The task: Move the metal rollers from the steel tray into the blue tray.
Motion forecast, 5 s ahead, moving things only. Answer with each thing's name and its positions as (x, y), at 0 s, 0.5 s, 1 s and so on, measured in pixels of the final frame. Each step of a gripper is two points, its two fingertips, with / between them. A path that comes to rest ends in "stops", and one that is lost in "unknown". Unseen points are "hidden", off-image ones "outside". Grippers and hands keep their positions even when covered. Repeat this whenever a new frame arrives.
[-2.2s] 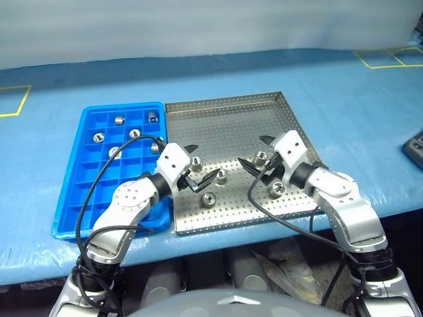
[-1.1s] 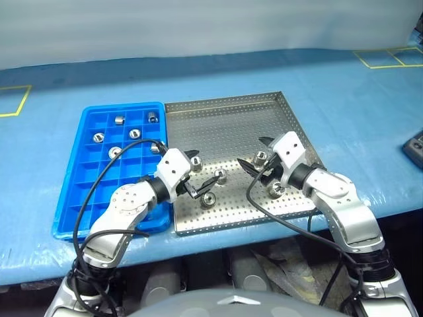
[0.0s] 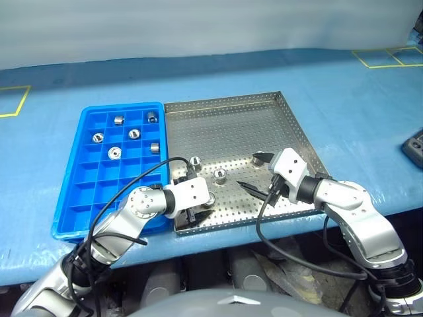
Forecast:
metal roller: (209, 199) (207, 196) (204, 189) (176, 168) (112, 164) (103, 157) (104, 163) (96, 168) (90, 171) stops
metal roller: (220, 176) (220, 176) (220, 176) (222, 176) (233, 178) (233, 178) (233, 178) (227, 177) (223, 176) stops
metal roller: (196, 163) (196, 163) (196, 163) (198, 163) (209, 163) (209, 163) (208, 163) (202, 163) (197, 164) stops
metal roller: (258, 158) (258, 158) (258, 158) (261, 160) (275, 164) (275, 164) hidden (262, 159) stops
metal roller: hidden hidden hidden hidden (303, 172) (303, 172) (302, 172) (295, 168) (290, 165) stops
left gripper: (204, 184)/(214, 211) (207, 188)/(211, 203) (203, 182)/(208, 196) (174, 162)/(182, 174) (106, 160)/(120, 166) (96, 154)/(111, 158) (151, 137)/(172, 147) (187, 141)/(205, 154) (195, 154)/(208, 164) (196, 156)/(207, 162) (174, 145)/(187, 152)
right gripper: (237, 182)/(252, 155) (234, 181)/(250, 154) (232, 180)/(248, 153) (225, 182)/(239, 154) (208, 192)/(217, 162) (204, 200)/(212, 168) (213, 191)/(224, 162) (221, 188)/(234, 160) (223, 187)/(237, 160) (221, 186)/(236, 159) (219, 185)/(233, 157)

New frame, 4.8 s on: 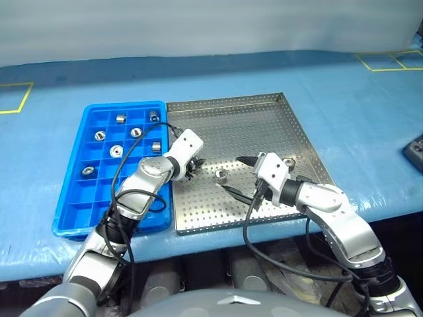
metal roller: (88, 172) hidden (103, 163) (99, 165) (93, 168) (85, 174) (78, 179) (75, 181) stops
metal roller: (221, 176) (223, 176) (231, 178) (229, 177) (225, 176) (219, 176) (214, 176) (211, 176) (210, 175) (212, 177) (208, 170)
metal roller: (194, 163) (196, 163) (206, 162) (203, 163) (198, 163) hidden hidden hidden hidden hidden hidden
metal roller: (261, 158) hidden (274, 163) hidden hidden hidden (249, 156) stops
metal roller: (288, 164) (290, 165) (301, 172) (298, 170) (292, 167) (285, 164) (279, 161) (277, 160) stops
left gripper: (196, 155)/(206, 159) (142, 131)/(158, 141) (85, 158)/(105, 163) (125, 150)/(144, 157) (180, 139)/(196, 149) (194, 147)/(206, 158) (205, 149)/(214, 161) (211, 156)/(220, 175) (209, 164)/(217, 183) (211, 168)/(217, 182) (208, 162)/(215, 174)
right gripper: (221, 186)/(235, 158) (215, 183)/(229, 155) (206, 187)/(216, 157) (208, 185)/(221, 156) (213, 184)/(227, 155) (217, 183)/(232, 155) (218, 182)/(234, 155) stops

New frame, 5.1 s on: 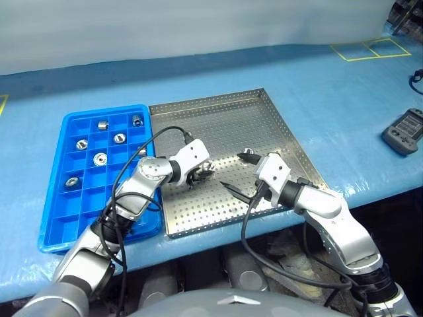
metal roller: (72, 183) hidden (108, 160) (112, 158) (108, 160) (94, 169) (75, 180) (72, 182) (74, 181) stops
metal roller: (207, 168) (149, 140) (90, 188) (92, 197) (101, 201) hidden (73, 227) (70, 230) (72, 228) (73, 227) hidden
metal roller: hidden (184, 164) (210, 162) (212, 162) (209, 162) (199, 163) (185, 165) (182, 167) (182, 164) (180, 152) (172, 137)
metal roller: (247, 156) (249, 157) (278, 165) (280, 166) (280, 166) hidden (249, 156) stops
metal roller: (274, 158) (278, 160) hidden (310, 175) (307, 174) (297, 169) hidden hidden hidden hidden hidden
metal roller: hidden hidden (290, 201) (291, 202) (289, 200) (280, 194) (266, 187) stops
left gripper: (207, 160)/(215, 172) (143, 134)/(157, 145) (83, 184)/(99, 189) (85, 192)/(102, 195) (96, 166)/(126, 171) (178, 139)/(198, 153) (184, 155)/(200, 167) (182, 159)/(194, 166) (182, 156)/(194, 162) (181, 143)/(194, 148) (175, 125)/(189, 133)
right gripper: (219, 182)/(237, 155) (217, 178)/(233, 151) (202, 182)/(211, 153) (198, 184)/(206, 153) (202, 181)/(212, 151) (215, 174)/(231, 147) (226, 172)/(244, 146) (223, 172)/(242, 146) (223, 172)/(242, 146) (221, 171)/(239, 145) (219, 174)/(236, 147)

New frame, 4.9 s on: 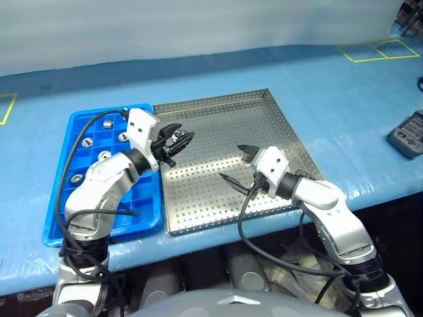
metal roller: (77, 180) hidden hidden hidden (90, 170) (89, 171) (88, 171) (85, 174) (98, 165) (106, 160) (111, 157)
metal roller: (178, 137) (148, 154) (117, 175) hidden (111, 189) (110, 190) (110, 190) (106, 193) (117, 186) (124, 181) (127, 179)
metal roller: (249, 156) hidden hidden hidden (263, 159) (261, 159) (261, 158) (251, 145) (181, 135) (158, 140) (155, 146)
metal roller: hidden hidden (297, 168) (297, 168) hidden hidden hidden hidden (305, 174) (309, 176) (311, 177)
metal roller: (266, 188) (272, 190) (281, 194) (283, 195) (280, 192) (278, 191) (278, 191) (274, 190) hidden (292, 199) (294, 201)
left gripper: (182, 124)/(194, 132) (147, 144)/(162, 150) (113, 167)/(129, 171) (130, 141)/(155, 151) (189, 145)/(211, 166) (205, 151)/(223, 175) (204, 153)/(223, 177) (190, 157)/(210, 180) (144, 164)/(170, 183) (126, 171)/(156, 186) (126, 171)/(156, 186)
right gripper: (219, 173)/(237, 146) (215, 175)/(231, 148) (210, 177)/(224, 149) (215, 168)/(231, 142) (240, 158)/(258, 145) (247, 161)/(262, 150) (250, 163)/(260, 152) (240, 147)/(255, 139) (172, 141)/(182, 127) (149, 148)/(159, 132) (147, 152)/(157, 138)

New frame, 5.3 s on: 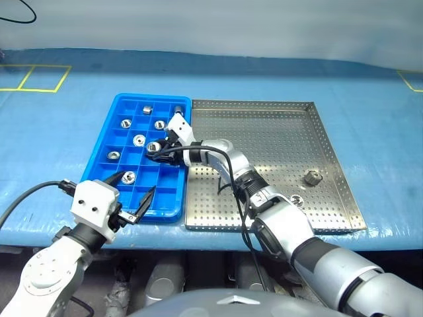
metal roller: (114, 156) (112, 156) (94, 166) (81, 175) (80, 176) (79, 176) hidden (103, 161) (104, 160) (101, 162) (98, 163)
metal roller: hidden (99, 198) (86, 209) (75, 218) (73, 220) (73, 220) hidden hidden hidden hidden (90, 206)
metal roller: (128, 178) hidden (105, 192) (103, 194) (102, 195) hidden hidden (122, 182) (122, 181) (120, 183) (118, 185)
metal roller: (154, 149) (153, 157) (139, 162) (128, 167) (126, 168) (126, 168) (133, 164) (147, 159) (148, 158) (146, 159) (143, 160)
metal roller: (313, 178) (315, 179) hidden (291, 166) (290, 163) (271, 151) (206, 142) (174, 151) (169, 166) (163, 175) (157, 184)
metal roller: (295, 202) hidden (273, 190) (272, 188) (271, 188) (270, 188) (275, 193) hidden (290, 197) (288, 197) (286, 197)
left gripper: (126, 172)/(156, 186) (145, 158)/(173, 175) (185, 144)/(208, 165) (203, 144)/(224, 166) (203, 147)/(224, 169) (190, 147)/(212, 168) (135, 152)/(162, 170) (122, 185)/(150, 197) (128, 192)/(157, 205) (149, 178)/(175, 193) (170, 164)/(194, 182)
right gripper: (145, 155)/(155, 141) (177, 142)/(190, 125) (235, 145)/(252, 134) (268, 159)/(284, 150) (275, 162)/(290, 152) (255, 151)/(271, 143) (189, 147)/(201, 134) (160, 158)/(170, 143) (157, 174)/(164, 158) (200, 164)/(213, 148) (243, 154)/(263, 138)

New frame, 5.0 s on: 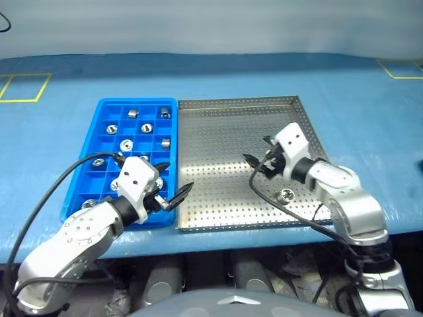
metal roller: (98, 163) (91, 168) (87, 171) (83, 174) (98, 165) (118, 154) (119, 153) (120, 152) (109, 159) (95, 168) (83, 175)
metal roller: (90, 206) (83, 211) (79, 215) (77, 217) (89, 207) (106, 193) (106, 192) (106, 191) (95, 201) (83, 212) (73, 221)
metal roller: (118, 185) (111, 189) (108, 191) (105, 193) (117, 186) (135, 176) (135, 175) (135, 174) (124, 180) (112, 188) (102, 195)
metal roller: (143, 160) hidden hidden (130, 166) (142, 161) (160, 155) hidden hidden hidden hidden (126, 167)
metal roller: (286, 197) (281, 192) (279, 190) (278, 188) (215, 171) (154, 172) (150, 186) (146, 199) hidden hidden hidden
left gripper: (170, 164)/(194, 182) (183, 160)/(205, 180) (188, 161)/(210, 181) (192, 161)/(213, 182) (148, 175)/(173, 193) (108, 203)/(139, 217) (113, 202)/(144, 215) (118, 201)/(149, 213) (139, 179)/(166, 195) (161, 158)/(186, 175) (180, 141)/(202, 158)
right gripper: (243, 154)/(263, 138) (257, 167)/(277, 155) (262, 177)/(278, 168) (265, 185)/(280, 179) (203, 174)/(213, 161) (143, 179)/(147, 162) (137, 189)/(142, 170) (132, 199)/(137, 178) (168, 184)/(177, 167) (212, 172)/(224, 157) (248, 162)/(262, 149)

